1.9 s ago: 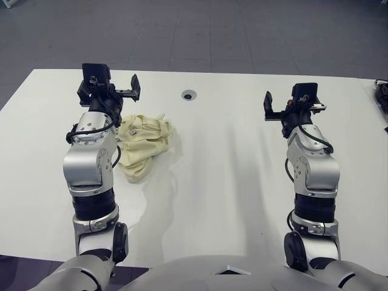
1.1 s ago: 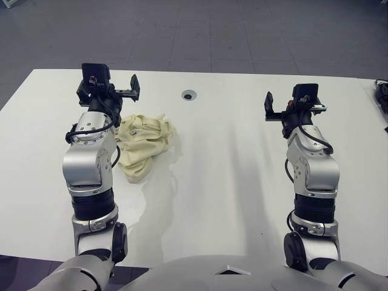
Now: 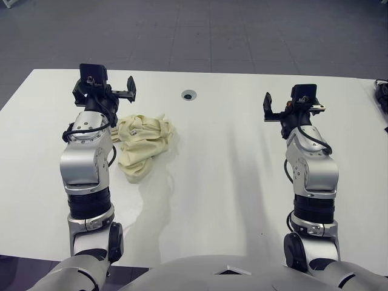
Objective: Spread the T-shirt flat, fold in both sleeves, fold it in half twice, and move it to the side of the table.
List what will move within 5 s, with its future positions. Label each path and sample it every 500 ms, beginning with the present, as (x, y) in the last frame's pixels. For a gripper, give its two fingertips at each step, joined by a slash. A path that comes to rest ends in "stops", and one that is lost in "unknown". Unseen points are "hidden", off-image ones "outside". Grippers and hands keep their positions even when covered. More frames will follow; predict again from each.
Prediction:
pale yellow T-shirt: (138, 143) (141, 142) (167, 152) (183, 158) (183, 158) (189, 154) (193, 151) (194, 150) (194, 150) (197, 143) (200, 95)
left gripper: (80, 78)/(131, 76) (113, 109)/(144, 121) (123, 107)/(159, 113) (116, 91)/(161, 92) (107, 81)/(156, 80) (103, 80)/(152, 80) (149, 107)/(173, 127) (178, 123)/(184, 144) (182, 132)/(184, 140) (177, 117)/(178, 119) (163, 59)/(164, 62)
right gripper: (267, 92)/(313, 94) (248, 101)/(292, 91) (225, 140)/(246, 120) (213, 163)/(217, 143) (214, 160)/(215, 155) (233, 129)/(234, 127) (240, 117)/(241, 115) (240, 116)/(241, 114) (238, 118)/(239, 115) (245, 108)/(246, 106) (259, 64)/(260, 61)

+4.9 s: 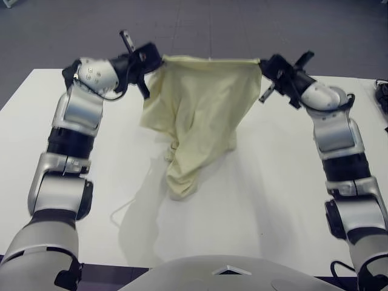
pale yellow T-shirt: (199, 111) (202, 29) (209, 33) (210, 105) (206, 163) (207, 165) (207, 165) (208, 170) (209, 189) stops
left gripper: (163, 59)/(164, 62) outside (172, 0)/(173, 0) (169, 113)/(169, 115) (166, 206)/(167, 207) (155, 135)/(157, 156) (149, 134)/(157, 158) (141, 136)/(153, 165) (128, 151)/(139, 182) (151, 141)/(161, 171) (174, 130)/(182, 160)
right gripper: (259, 64)/(260, 61) outside (265, 0)/(266, 0) (261, 109)/(262, 107) (249, 207)/(250, 205) (263, 149)/(269, 134) (261, 160)/(271, 138) (264, 175)/(277, 146) (277, 195)/(288, 164) (254, 171)/(267, 144) (231, 146)/(246, 123)

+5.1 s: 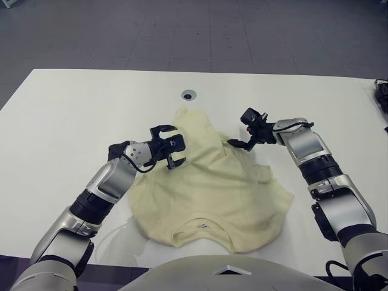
pale yellow T-shirt: (210, 189) (213, 179) (215, 180) (215, 180) (213, 182) (211, 185) (210, 187) (210, 187) (210, 186) (213, 181) (215, 177)
left gripper: (178, 128)/(187, 158) (166, 128)/(178, 155) (168, 130)/(181, 156) (169, 129)/(182, 156) stops
right gripper: (227, 141)/(241, 119) (252, 133)/(261, 113) (250, 113)/(272, 106) (241, 131)/(255, 128) (231, 140)/(242, 136) (220, 150)/(230, 144) (210, 159)/(217, 153) (213, 158)/(219, 153) (219, 153)/(225, 149) (242, 133)/(245, 130) (262, 117)/(263, 112)

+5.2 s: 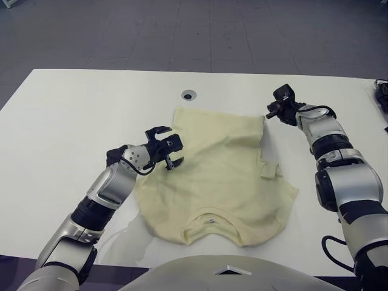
pale yellow T-shirt: (216, 177) (216, 177) (217, 179) (219, 183) (220, 187) (221, 188) (221, 188) (208, 185) (202, 183) stops
left gripper: (172, 129)/(184, 157) (170, 125)/(182, 154) (157, 130)/(173, 155) (140, 142)/(160, 162) (123, 154)/(147, 168) (133, 173)/(149, 182) (142, 181)/(148, 185) (129, 169)/(130, 171) (134, 159)/(135, 161) (164, 164)/(166, 166) (149, 152)/(158, 155)
right gripper: (266, 116)/(267, 107) (267, 127)/(281, 111) (271, 161)/(281, 136) (277, 178)/(285, 149) (283, 195)/(288, 161) (275, 170)/(289, 138) (269, 156)/(288, 125) (271, 154)/(290, 124) (273, 155)/(294, 126) (270, 154)/(292, 126) (267, 154)/(288, 126)

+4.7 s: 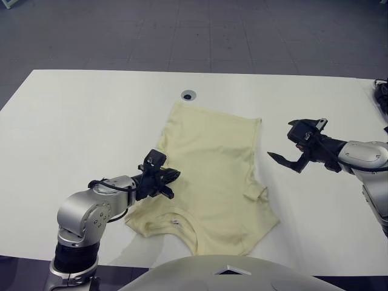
left gripper: (179, 171)/(181, 173) (129, 139)/(143, 144) (138, 145)/(149, 149) (148, 151)/(155, 154) (152, 157)/(156, 159) (153, 157)/(156, 159) (163, 161)/(166, 162) (159, 156)/(168, 159) (142, 144)/(161, 148) (124, 131)/(153, 136) (125, 131)/(154, 137)
right gripper: (267, 152)/(287, 123) (267, 155)/(288, 127) (266, 154)/(287, 126) (265, 154)/(286, 125) (265, 153)/(285, 125) (264, 153)/(285, 125) (264, 152)/(285, 125) (264, 169)/(282, 145) (264, 197)/(278, 180) (263, 225)/(273, 215) (277, 213)/(280, 209)

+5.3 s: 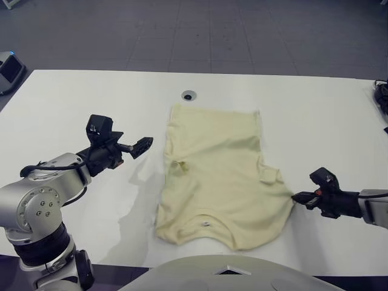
pale yellow T-shirt: (219, 181) (221, 180) (217, 179) (216, 178) (216, 179) (216, 179) (217, 184) (220, 194) (219, 173) (217, 161) (215, 153)
left gripper: (124, 133)/(153, 138) (123, 140)/(153, 144) (135, 142)/(164, 148) (136, 166)/(158, 186) (148, 198)/(159, 228) (172, 216)/(173, 239) (174, 230)/(172, 241) (174, 250)/(173, 255) (169, 182)/(171, 189) (171, 146)/(174, 152) (176, 124)/(178, 127)
right gripper: (291, 198)/(293, 196) (281, 190)/(284, 187) (248, 174)/(253, 169) (266, 197)/(266, 176) (279, 236)/(275, 200) (264, 243)/(259, 214) (268, 247)/(263, 231) (281, 262)/(278, 255) (271, 188)/(273, 181) (261, 153)/(265, 147) (252, 133)/(257, 129)

